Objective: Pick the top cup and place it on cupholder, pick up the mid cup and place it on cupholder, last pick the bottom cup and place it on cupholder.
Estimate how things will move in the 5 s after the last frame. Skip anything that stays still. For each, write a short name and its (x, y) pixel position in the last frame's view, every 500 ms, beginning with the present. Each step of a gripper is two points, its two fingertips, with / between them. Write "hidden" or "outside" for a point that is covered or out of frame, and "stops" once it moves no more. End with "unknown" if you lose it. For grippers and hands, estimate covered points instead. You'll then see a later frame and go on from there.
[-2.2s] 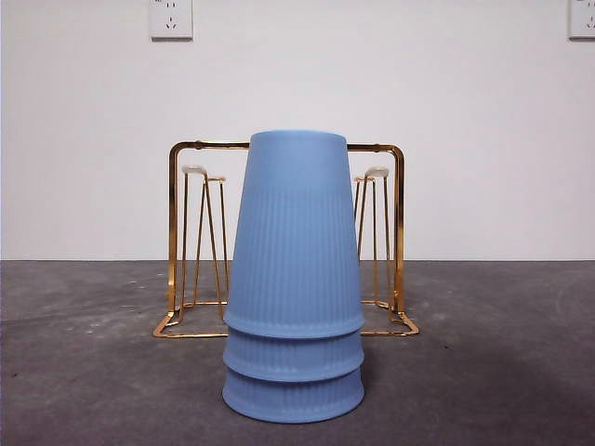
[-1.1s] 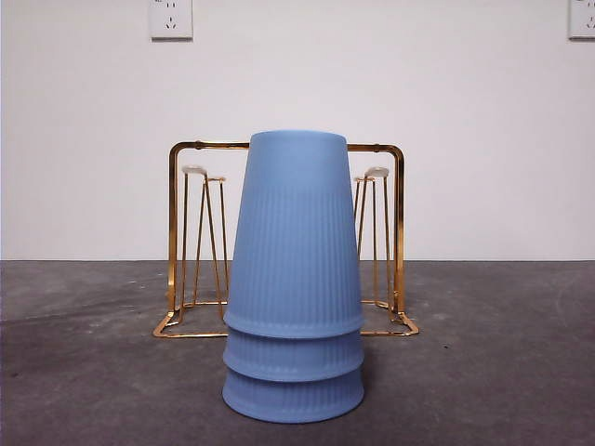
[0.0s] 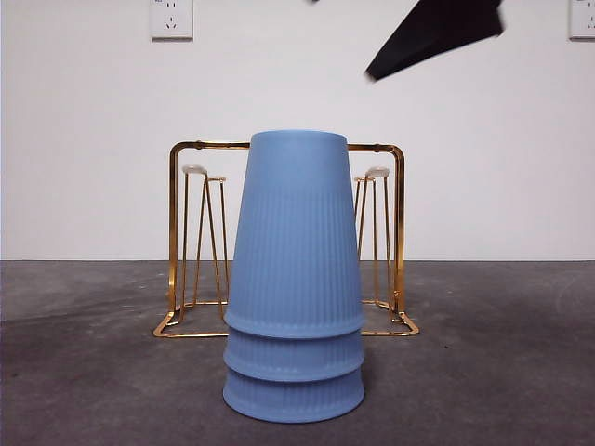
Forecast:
blue ribbed cup: (296, 236) (296, 236) (294, 213) (301, 144) (347, 26) (386, 109) (378, 208) (380, 228) stops
right gripper: (310, 0)/(370, 76) (253, 120)/(333, 159) (245, 145)/(329, 166) (247, 120)/(325, 138) outside (357, 63)/(417, 74) (347, 165)/(406, 170) (347, 162)/(410, 173) (410, 46)/(466, 72) (479, 0)/(531, 59) (498, 0)/(552, 80)

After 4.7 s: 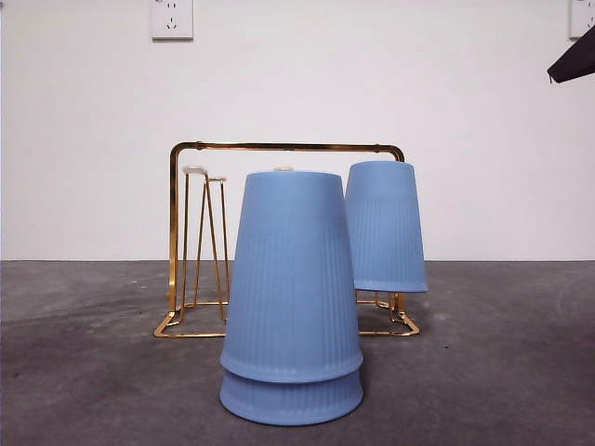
blue ribbed cup: (292, 280) (292, 280) (292, 280) (292, 280) (290, 278) (290, 279) (290, 279) (289, 277) (290, 240) (264, 85) (188, 73)
left gripper: outside outside (258, 175)/(334, 141) (258, 204)/(341, 187) (262, 204)/(331, 191) (264, 172)/(326, 150) (258, 168)/(317, 145) (261, 192)/(321, 175) (257, 175)/(321, 157) outside (135, 35)/(192, 23)

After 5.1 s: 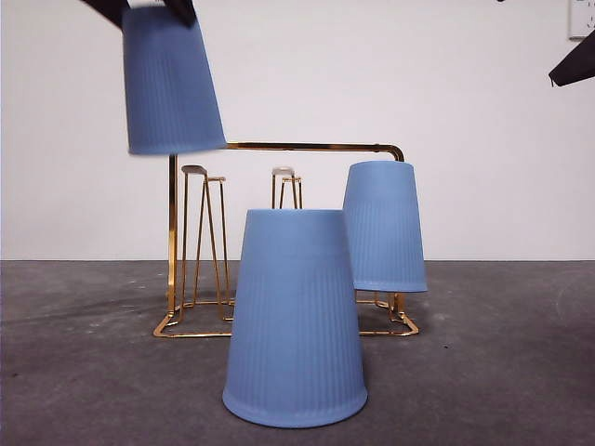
blue ribbed cup: (171, 83) (185, 219) (186, 200) (186, 178) (201, 228) (195, 227) (193, 227) (194, 227) (196, 227) (190, 227) (190, 227)
blue ribbed cup: (295, 321) (295, 321) (295, 321) (295, 321) (295, 321) (295, 321) (291, 293) (276, 158) (281, 133) (290, 200) (289, 228)
left gripper: (135, 35)/(192, 23) (162, 173)/(217, 168) (159, 156)/(216, 148) (142, 112)/(201, 99) (130, 102)/(190, 83) (75, 31)/(135, 0) outside outside outside outside outside
right gripper: (499, 0)/(553, 81) (499, 0)/(552, 81) (495, 0)/(548, 79) (484, 0)/(538, 77) (458, 6)/(514, 88) (341, 66)/(409, 143) (242, 175)/(326, 220) (238, 84)/(309, 115) (251, 85)/(311, 102) (262, 128)/(321, 141) (294, 94)/(358, 121)

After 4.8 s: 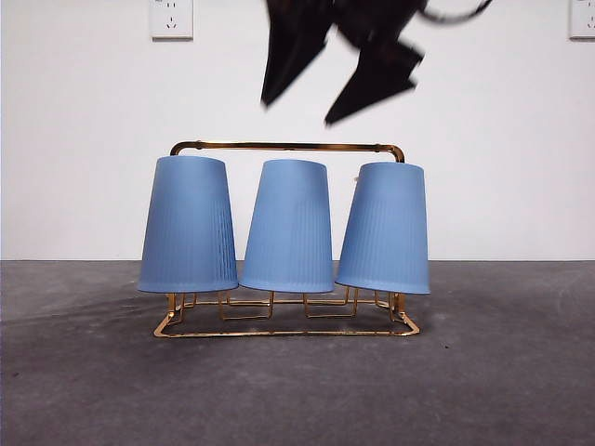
right gripper: (264, 104)/(327, 123) (345, 77)/(411, 118) (382, 37)/(453, 105) (358, 0)/(434, 89) (358, 0)/(434, 89) (358, 0)/(434, 89) (358, 0)/(434, 89) (358, 0)/(434, 89) (358, 0)/(434, 89) (360, 0)/(436, 88) (470, 0)/(541, 23)

